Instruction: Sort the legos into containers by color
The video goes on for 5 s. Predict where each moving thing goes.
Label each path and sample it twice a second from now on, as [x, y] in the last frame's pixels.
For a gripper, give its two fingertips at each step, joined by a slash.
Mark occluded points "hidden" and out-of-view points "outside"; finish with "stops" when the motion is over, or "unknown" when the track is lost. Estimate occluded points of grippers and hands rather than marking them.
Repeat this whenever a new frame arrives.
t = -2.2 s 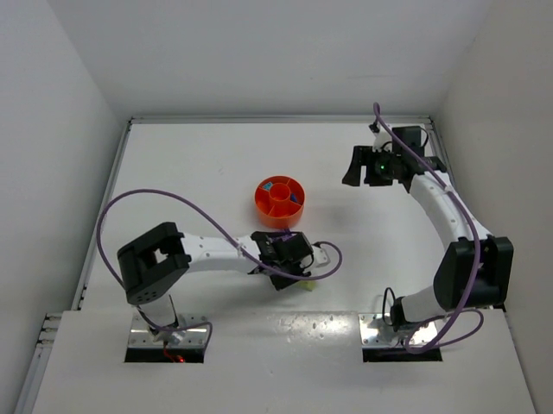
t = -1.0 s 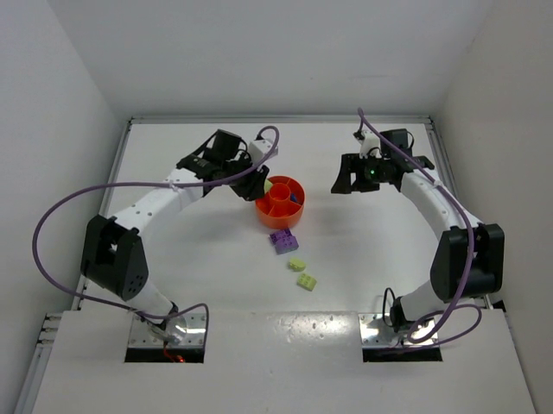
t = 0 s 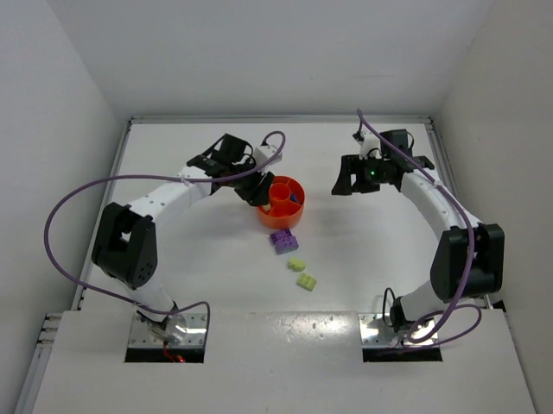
rounded lime green lego: [296, 264] [296, 264] [296, 264] [296, 264] hidden [268, 230] hidden hidden [266, 205] stops
robot's left gripper: [260, 193]/[268, 202] [246, 168]/[258, 177] [217, 153]/[242, 165] [212, 160]/[238, 171] [210, 165]/[236, 176] [208, 168]/[234, 178] [196, 165]/[225, 170] [189, 164]/[219, 165] [187, 164]/[217, 165] [190, 162]/[220, 167] [190, 166]/[220, 173]
robot's right gripper: [333, 192]/[350, 190] [322, 223]/[335, 215] [303, 263]/[308, 250] [298, 269]/[304, 256] [296, 265]/[298, 259] [275, 240]/[277, 235] [260, 209]/[263, 205] [260, 201]/[265, 197] [259, 199]/[269, 192] [287, 225]/[294, 214] [308, 284]/[314, 264]

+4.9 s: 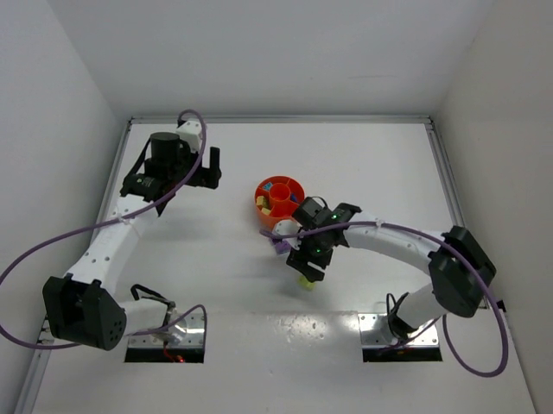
square lime green lego: [307, 281] [307, 281] [307, 279] hidden [254, 198] [254, 195] [257, 195] [267, 201] [270, 203] hidden hidden
robot's left gripper: [191, 166]/[220, 173] [189, 168]/[218, 175] [187, 172]/[216, 178] [187, 171]/[217, 178] [190, 172]/[219, 179] [190, 171]/[219, 178] [192, 171]/[220, 179] [205, 180]/[230, 194] [259, 234]/[268, 253] [274, 234]/[284, 252] [279, 236]/[288, 254]
robot's right gripper: [310, 280]/[315, 260] [303, 290]/[313, 266] [304, 280]/[308, 270] [284, 264]/[287, 257] [252, 204]/[257, 196] [253, 190]/[258, 184] [256, 199]/[262, 190] [281, 190]/[295, 177] [328, 155]/[346, 147] [332, 155]/[350, 149] [332, 158]/[350, 152]

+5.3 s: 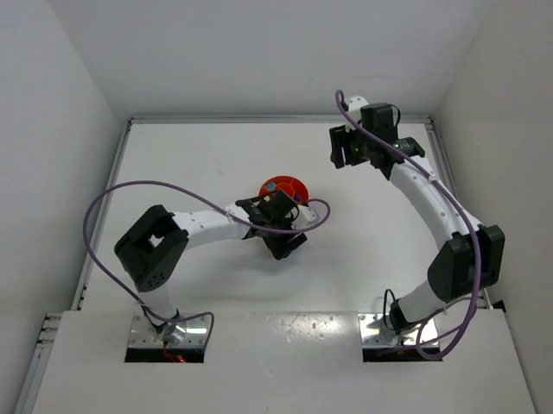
light purple lego brick: hidden [292, 248] hidden hidden hidden hidden hidden [289, 209] hidden hidden hidden
robot's left gripper: [279, 239]/[288, 256] [287, 244]/[291, 252] [294, 226]/[297, 236] [285, 209]/[289, 218] [281, 203]/[284, 212] [282, 203]/[285, 212] [282, 194]/[289, 210] [259, 238]/[265, 252] [261, 243]/[267, 259] [269, 236]/[275, 253] [275, 232]/[282, 249]

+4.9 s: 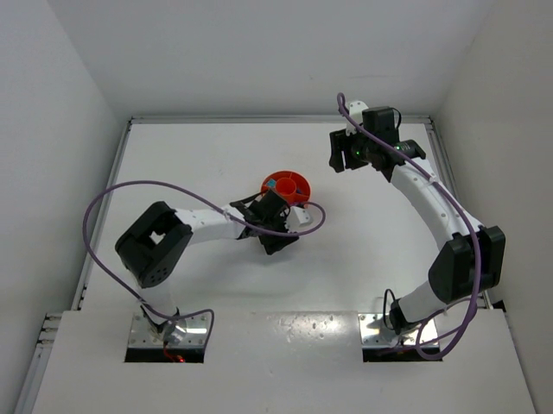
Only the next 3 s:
robot's left gripper: [274, 232]/[281, 249] [280, 238]/[283, 246] [292, 204]/[296, 214] [286, 197]/[289, 206] [285, 195]/[290, 207] [292, 153]/[301, 167] [211, 195]/[236, 207]
robot's right gripper: [332, 162]/[349, 156] [332, 162]/[349, 156] [332, 162]/[349, 156] [332, 162]/[349, 157] [331, 163]/[350, 156] [331, 163]/[350, 156] [336, 195]/[359, 188]

